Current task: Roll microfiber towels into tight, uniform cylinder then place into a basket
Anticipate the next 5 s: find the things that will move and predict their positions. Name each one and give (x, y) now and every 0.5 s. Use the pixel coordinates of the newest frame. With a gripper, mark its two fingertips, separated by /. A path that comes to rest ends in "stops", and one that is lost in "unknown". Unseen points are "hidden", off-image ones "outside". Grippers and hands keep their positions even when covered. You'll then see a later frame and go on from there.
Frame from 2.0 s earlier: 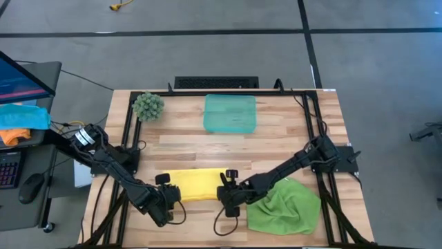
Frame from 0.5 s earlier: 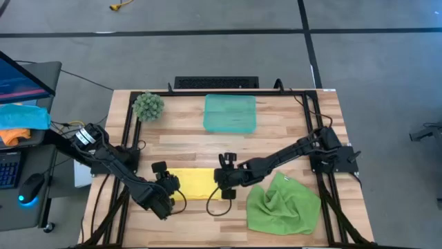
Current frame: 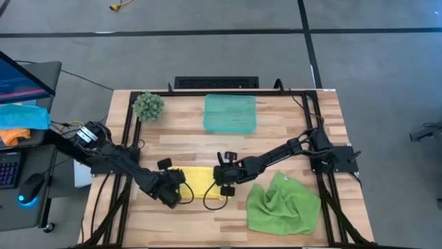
yellow microfiber towel: (196, 183) (199, 178) (200, 180) (201, 178) (203, 176) (204, 175) (204, 174) (204, 174) (204, 174) (199, 173) (197, 173)
robot's left gripper: (179, 176)/(180, 179) (182, 161)/(182, 163) (186, 159)/(186, 161) (195, 166)/(196, 168) (201, 161)/(201, 162) (209, 160)/(209, 161) (211, 171)/(211, 172) (205, 193)/(205, 194) (206, 196)/(206, 197) (195, 196)/(195, 197) (187, 196)/(186, 198)
robot's right gripper: (220, 176)/(221, 171) (222, 190)/(222, 185) (224, 191)/(224, 186) (235, 186)/(235, 181) (234, 184)/(234, 178) (240, 181)/(240, 176) (248, 178)/(249, 173) (239, 181)/(240, 176) (234, 179)/(234, 174) (228, 188)/(228, 182) (218, 194)/(218, 188)

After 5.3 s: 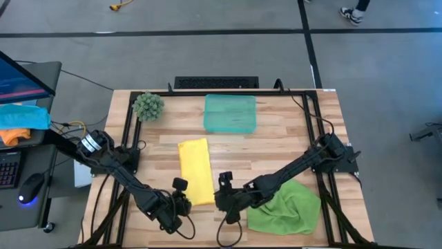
yellow microfiber towel: (196, 172) (196, 172) (196, 172) (196, 172) (196, 172) (196, 172) (196, 171) (196, 172) (198, 181) (200, 187) (202, 182)
robot's left gripper: (189, 201)/(189, 202) (189, 211)/(188, 213) (186, 207)/(185, 212) (187, 205)/(186, 214) (187, 201)/(187, 210) (188, 199)/(188, 207) (189, 199)/(189, 200) (189, 201)/(189, 201) (182, 207)/(182, 207) (181, 203)/(181, 203) (185, 177)/(185, 177)
robot's right gripper: (214, 199)/(214, 193) (214, 200)/(212, 194) (214, 202)/(211, 194) (212, 205)/(209, 196) (213, 204)/(210, 195) (214, 204)/(212, 195) (214, 201)/(212, 194) (212, 198)/(211, 197) (209, 207)/(209, 207) (207, 216)/(207, 216) (213, 187)/(213, 187)

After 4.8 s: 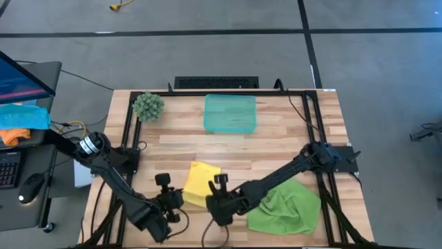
yellow microfiber towel: (201, 185) (204, 178) (205, 177) (205, 175) stops
robot's left gripper: (183, 188)/(183, 189) (187, 169)/(187, 169) (191, 166)/(191, 166) (190, 168)/(190, 169) (186, 171)/(187, 177) (193, 175)/(194, 179) (196, 172)/(196, 173) (196, 172)/(196, 173) (195, 171)/(196, 173) (191, 165)/(192, 166) (195, 164)/(196, 166)
robot's right gripper: (211, 198)/(211, 197) (216, 177)/(216, 177) (219, 171)/(219, 170) (218, 170)/(218, 170) (217, 168)/(218, 167) (217, 167)/(217, 166) (217, 168)/(218, 167) (216, 163)/(218, 158) (214, 171)/(215, 165) stops

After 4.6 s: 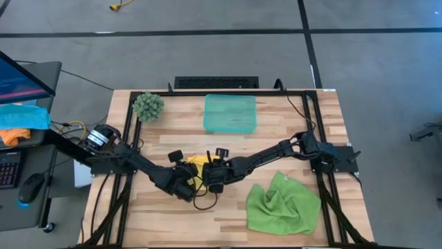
robot's left gripper: (192, 164)/(192, 165) (195, 163)/(195, 165) (197, 167)/(198, 168) (198, 165)/(198, 166) (194, 164)/(195, 165) (194, 183)/(194, 184) (191, 205)/(190, 206) (194, 202)/(194, 204) (199, 187)/(199, 188) (196, 188)/(196, 190) (195, 190)/(195, 191)
robot's right gripper: (211, 169)/(212, 164) (213, 174)/(214, 169) (208, 181)/(209, 175) (212, 186)/(212, 181) (214, 185)/(214, 180) (225, 193)/(225, 188) (236, 181)/(236, 176) (246, 170)/(247, 165) (246, 170)/(246, 165) (244, 171)/(245, 166) (242, 166)/(243, 161)

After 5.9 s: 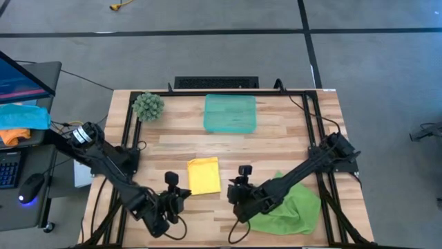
robot's left gripper: (192, 191)/(192, 192) (193, 188)/(194, 191) (193, 190)/(193, 194) (192, 188)/(193, 197) (193, 190)/(193, 198) (197, 194)/(196, 202) (197, 190)/(197, 197) (195, 184)/(195, 191) (196, 183)/(196, 190) (194, 187)/(194, 187) (190, 196)/(190, 197)
robot's right gripper: (229, 185)/(229, 179) (224, 192)/(224, 186) (223, 192)/(224, 186) (221, 197)/(221, 186) (218, 199)/(217, 189) (218, 193)/(217, 184) (218, 192)/(218, 184) (218, 192)/(218, 184) (218, 192)/(218, 184) (219, 193)/(219, 188) (215, 200)/(215, 199)

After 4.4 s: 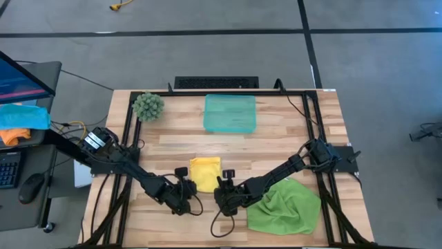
yellow microfiber towel: (205, 175) (203, 181) (201, 182) (198, 176) (196, 173) (196, 173) (196, 173) (196, 173) (196, 173) (197, 171) (198, 169)
robot's left gripper: (194, 186)/(195, 188) (191, 194)/(191, 194) (184, 193)/(185, 194) (186, 186)/(187, 186) stops
robot's right gripper: (219, 193)/(218, 187) (216, 197)/(216, 197) (211, 203)/(212, 202) (214, 197)/(214, 196) (206, 200)/(206, 198) (200, 196)/(200, 194) (201, 191)/(201, 190) (200, 189)/(200, 188) (202, 189)/(202, 188) (199, 183)/(199, 183) (203, 175)/(204, 175)

